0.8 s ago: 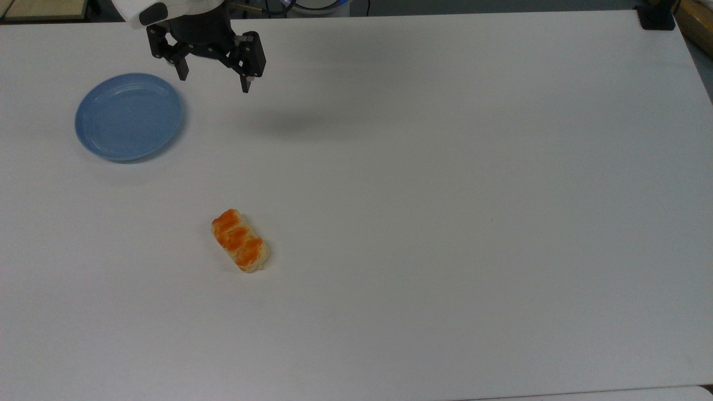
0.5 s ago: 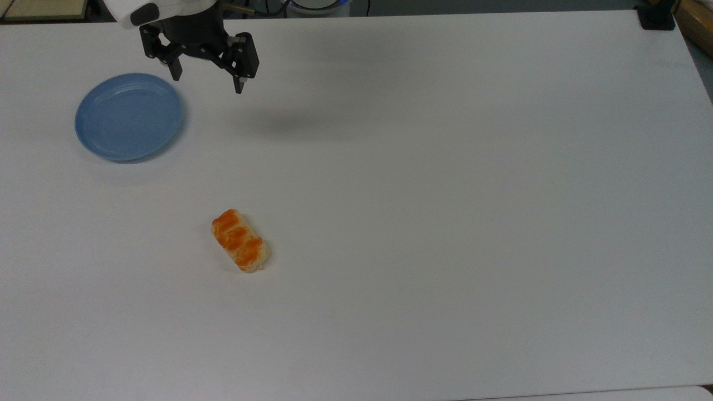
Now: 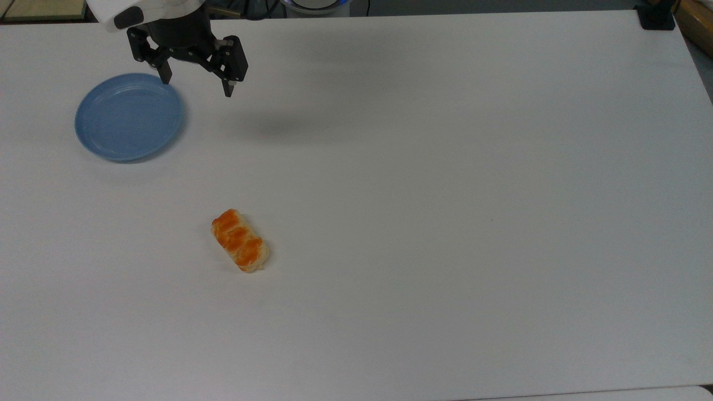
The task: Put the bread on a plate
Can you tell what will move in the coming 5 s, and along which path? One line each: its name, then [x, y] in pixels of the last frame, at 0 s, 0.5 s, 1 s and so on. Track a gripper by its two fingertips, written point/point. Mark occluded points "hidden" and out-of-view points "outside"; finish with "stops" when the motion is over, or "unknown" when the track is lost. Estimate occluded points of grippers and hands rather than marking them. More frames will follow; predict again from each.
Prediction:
golden bread roll: [239, 241] [239, 241] [239, 241] [239, 241] [239, 241] [240, 243] [239, 248] [228, 246] [170, 180] [135, 119] [130, 107]
gripper: [170, 80]/[226, 91] [166, 92]/[224, 101] [170, 148]/[228, 144] [184, 196]/[240, 191] [197, 223]/[250, 217] [221, 245]/[264, 239] [226, 250]/[249, 247] [218, 246]/[238, 244] [144, 167]/[166, 166] [121, 110]/[141, 110] [112, 93]/[131, 94]

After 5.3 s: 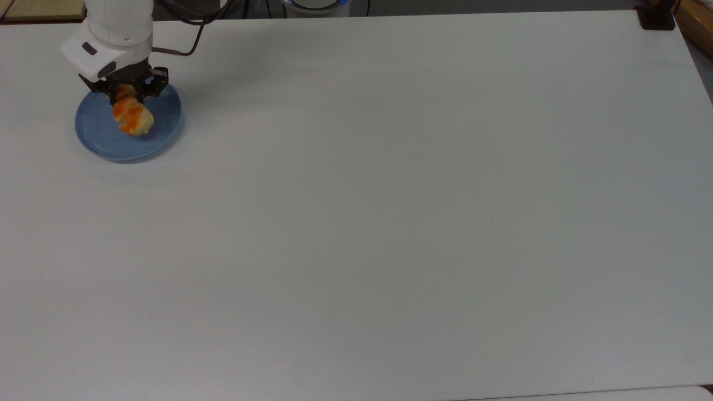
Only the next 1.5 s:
gripper: [114, 102]/[139, 104] [92, 92]/[144, 101] [98, 62]/[152, 79] [150, 42]/[206, 57]

